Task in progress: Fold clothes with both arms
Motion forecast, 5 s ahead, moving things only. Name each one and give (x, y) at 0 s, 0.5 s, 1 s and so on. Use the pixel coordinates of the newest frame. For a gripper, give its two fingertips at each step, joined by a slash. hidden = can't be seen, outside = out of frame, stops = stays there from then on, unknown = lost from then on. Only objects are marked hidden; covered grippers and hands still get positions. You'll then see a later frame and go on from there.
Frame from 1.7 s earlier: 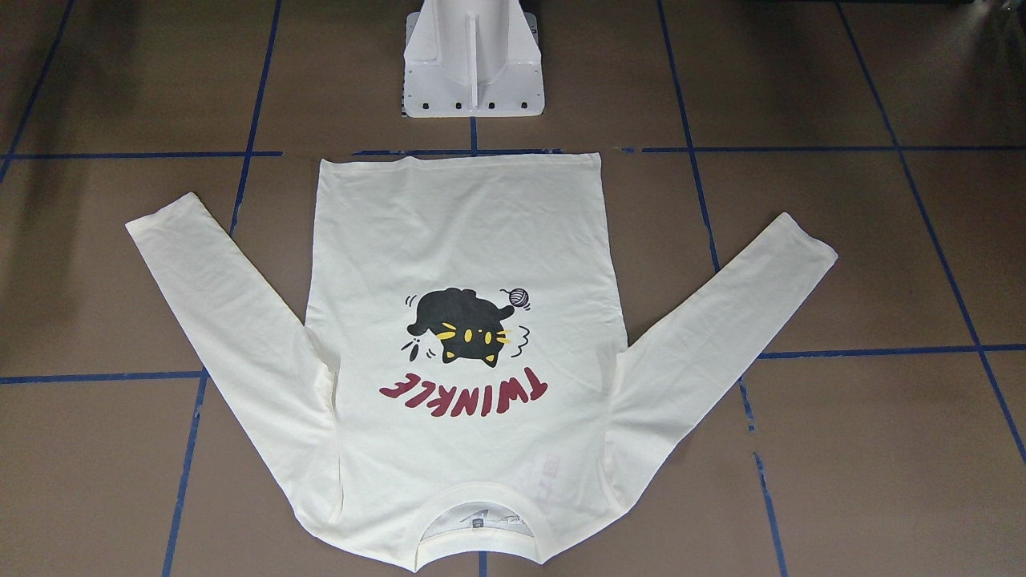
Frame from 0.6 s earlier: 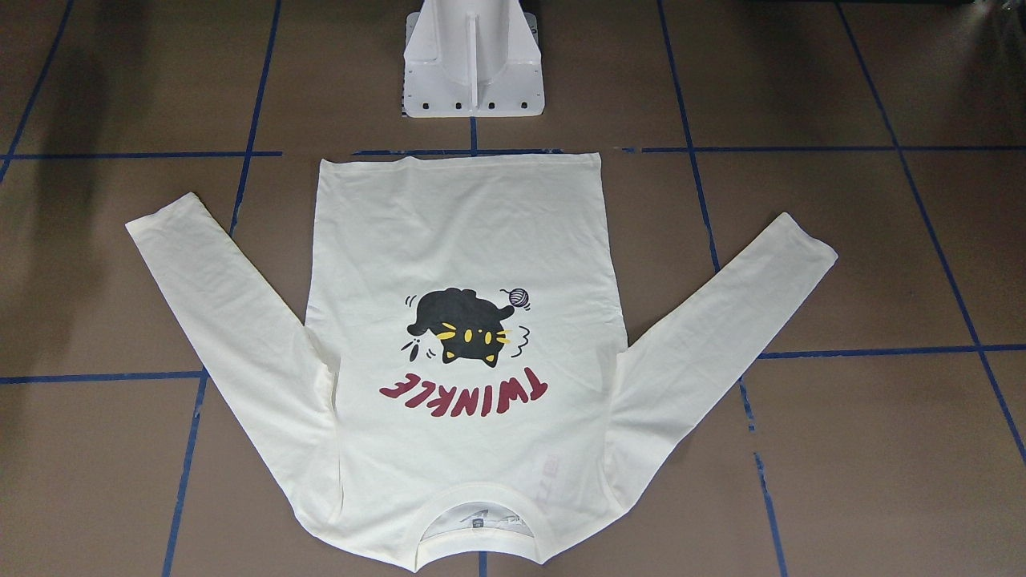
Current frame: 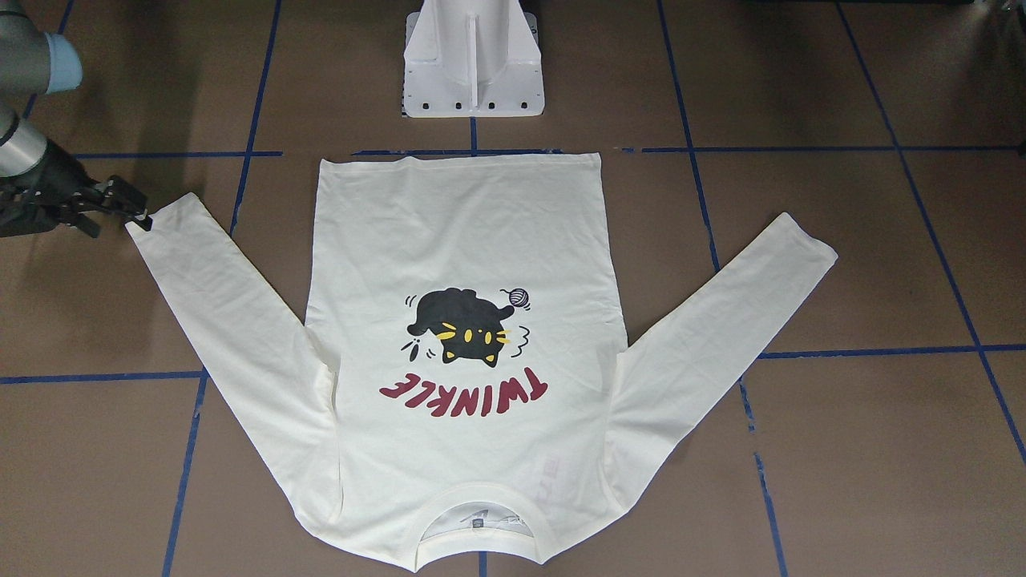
white long-sleeve shirt: (475, 357) (475, 357) (475, 357) (475, 357) (475, 357) (485, 360) (497, 364) (501, 364) stops
robot's left gripper: outside/(1024, 157) outside/(1020, 157) outside/(1020, 157) outside/(1020, 157) outside/(1020, 156) outside/(1022, 159) outside outside (1023, 220)/(969, 206) (929, 256)/(880, 257) (863, 255)/(819, 256)
robot's right gripper: (151, 229)/(100, 235) (168, 223)/(131, 222) (157, 226)/(125, 224) (144, 231)/(129, 230) (152, 227)/(152, 227) (279, 246)/(278, 246) (500, 263)/(499, 263) (644, 298)/(637, 297) (541, 305)/(494, 296) (326, 306)/(274, 296) (220, 295)/(168, 289)

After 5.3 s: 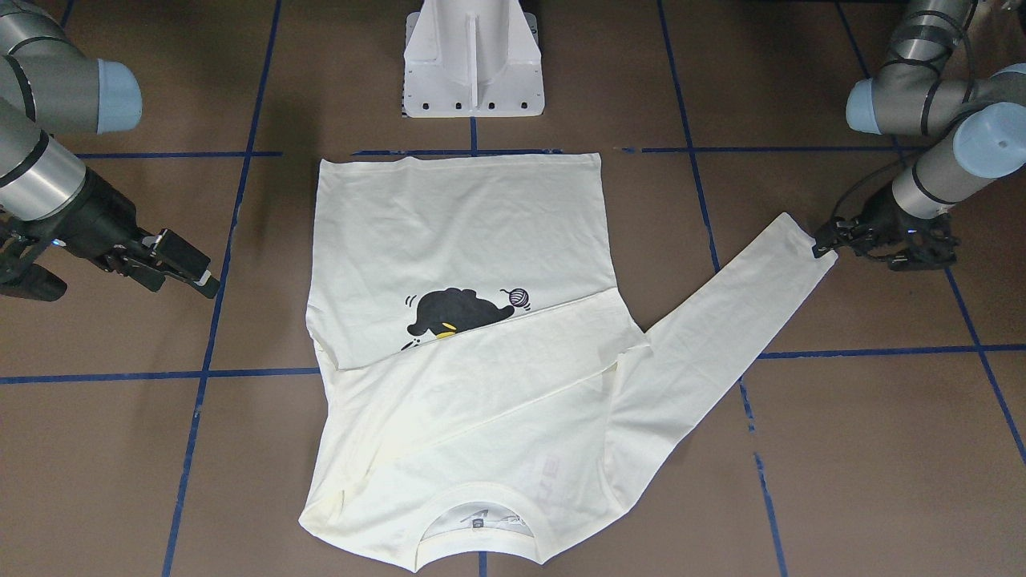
white long-sleeve shirt: (507, 364) (507, 364) (507, 364) (507, 364) (504, 364) (501, 365) (498, 365) (488, 364) (479, 363) (470, 362) (470, 362)
robot's left gripper: (845, 255)/(818, 256) (835, 257)/(828, 258) (835, 257)/(829, 258) (851, 255)/(819, 257) (845, 255)/(817, 256) (822, 254)/(812, 254) (697, 241)/(697, 241) (473, 256)/(472, 256) (357, 303)/(355, 303) (323, 326)/(319, 327) (413, 318)/(366, 316)
robot's right gripper: (215, 292)/(163, 287) (217, 286)/(165, 282) (218, 280)/(166, 276) (213, 272)/(162, 269) (211, 267)/(160, 264) (210, 265)/(159, 262) (193, 262)/(144, 259) (120, 263)/(70, 261) (75, 262)/(24, 261) (70, 257)/(19, 257) (134, 253)/(82, 250)

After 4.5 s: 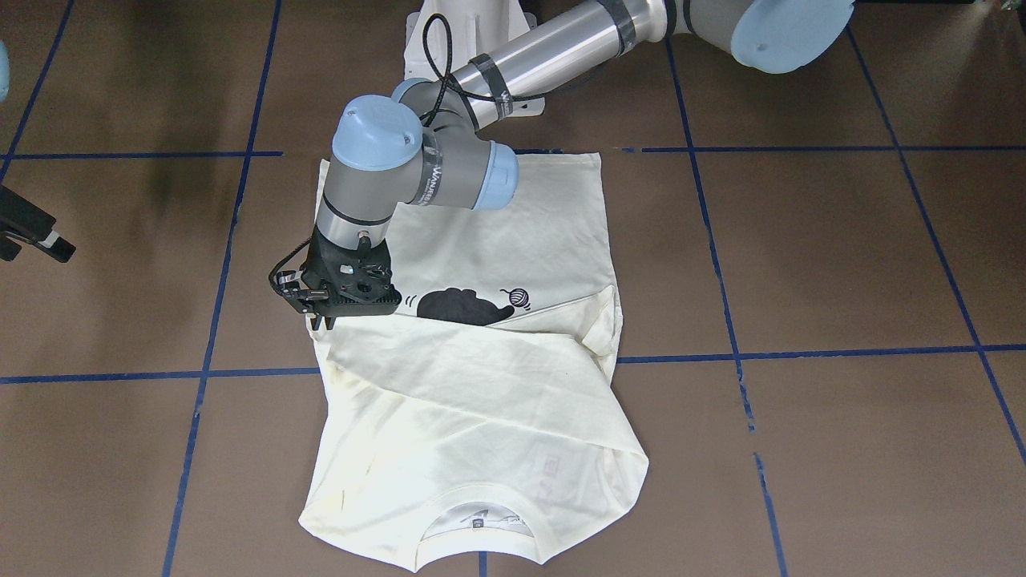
robot's left gripper: (323, 326)/(319, 327) (412, 318)/(365, 317) (598, 250)/(543, 235) (636, 244)/(581, 229) (637, 246)/(582, 232) (638, 248)/(583, 235) (639, 248)/(584, 236) (639, 230)/(587, 226) (625, 165)/(583, 170) (614, 151)/(577, 157) (611, 156)/(577, 162)
robot's right gripper: (70, 257)/(19, 257) (133, 253)/(81, 250) (303, 205)/(257, 196) (337, 163)/(300, 150) (351, 164)/(319, 151) (343, 174)/(317, 162) (325, 173)/(324, 172) (335, 162)/(334, 161) stops

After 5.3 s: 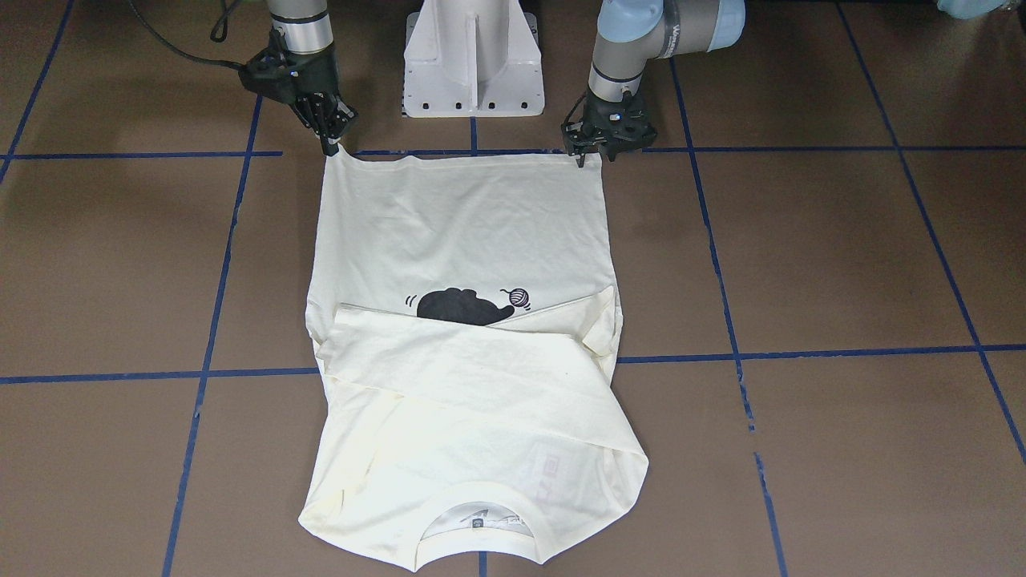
white long-sleeve shirt: (470, 362) (467, 345) (463, 328) (460, 311) (460, 335) (460, 364) (460, 382) stops
robot's left gripper: (610, 160)/(579, 166) (594, 164)/(593, 164) (591, 135)/(590, 135) (597, 116)/(596, 116) (604, 232)/(603, 233) (628, 345)/(626, 345) (624, 406)/(623, 406) (628, 423)/(621, 425) (666, 390)/(654, 394) (687, 372)/(677, 377) (681, 372)/(672, 376)
robot's right gripper: (333, 157)/(332, 157) (334, 156)/(333, 156) (337, 130)/(336, 129) (330, 107)/(329, 106) (331, 216)/(330, 216) (289, 347)/(287, 347) (282, 414)/(281, 413) (296, 439)/(295, 438) (295, 405)/(264, 395) (278, 320)/(248, 304) (314, 295)/(288, 278)

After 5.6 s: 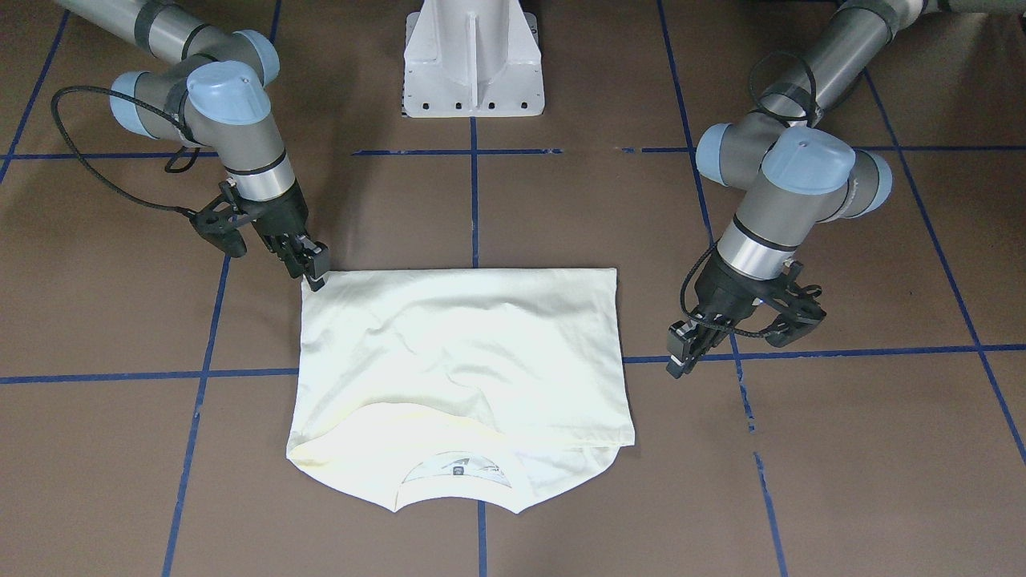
white long-sleeve shirt: (460, 383) (423, 318) (387, 253) (367, 219) (367, 221) (367, 221) (378, 234) (406, 267) (433, 300) (439, 309) (441, 315)
robot's left gripper: (681, 373)/(672, 377) (679, 372)/(670, 376) (642, 350)/(632, 353) (578, 284)/(568, 285) (540, 233)/(527, 236) (550, 227)/(523, 238) (539, 228)/(527, 233) (560, 267)/(557, 268) (555, 386)/(551, 387) (541, 419)/(532, 421) (569, 356)/(541, 362)
robot's right gripper: (320, 290)/(299, 277) (317, 258)/(316, 258) (307, 102)/(306, 102) (320, 75)/(308, 71) (290, 151)/(255, 135) (278, 175)/(244, 157) (277, 184)/(243, 165) (290, 190)/(255, 172) (340, 192)/(303, 180) (370, 184)/(332, 174) (391, 185)/(351, 171)

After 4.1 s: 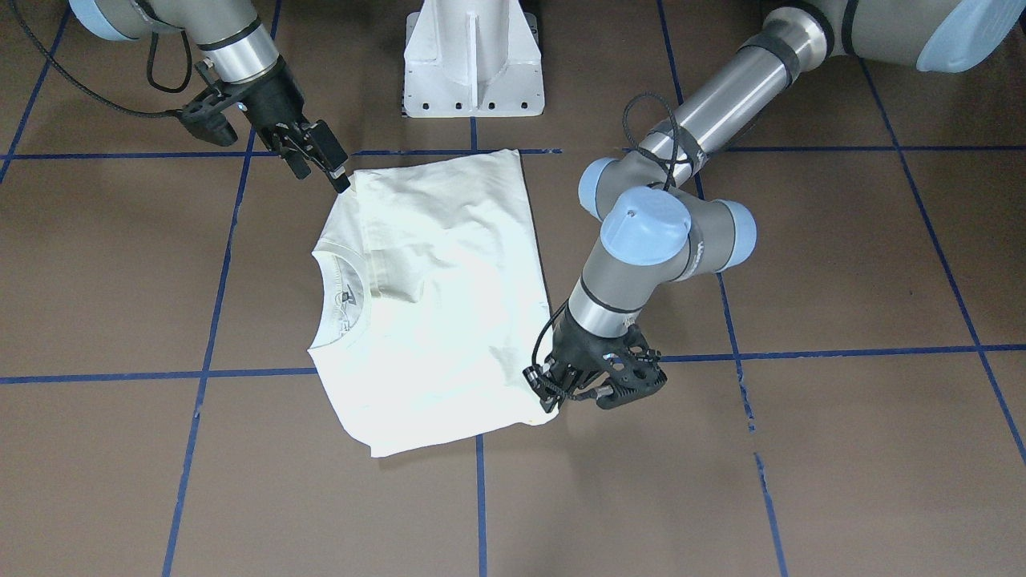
robot's left gripper: (550, 404)/(547, 405) (546, 404)/(530, 409) (571, 354)/(542, 361) (572, 353)/(543, 359) (579, 353)/(550, 360) (583, 349)/(554, 356) (560, 243)/(533, 249) (543, 165)/(518, 174) (540, 157)/(516, 166) (537, 162)/(518, 170) (521, 165)/(521, 165)
robot's right gripper: (345, 192)/(309, 180) (376, 184)/(338, 173) (391, 185)/(351, 172) (388, 193)/(352, 181) (388, 194)/(375, 189) (386, 187)/(385, 187) (378, 167)/(377, 167) (373, 161)/(372, 160) stops

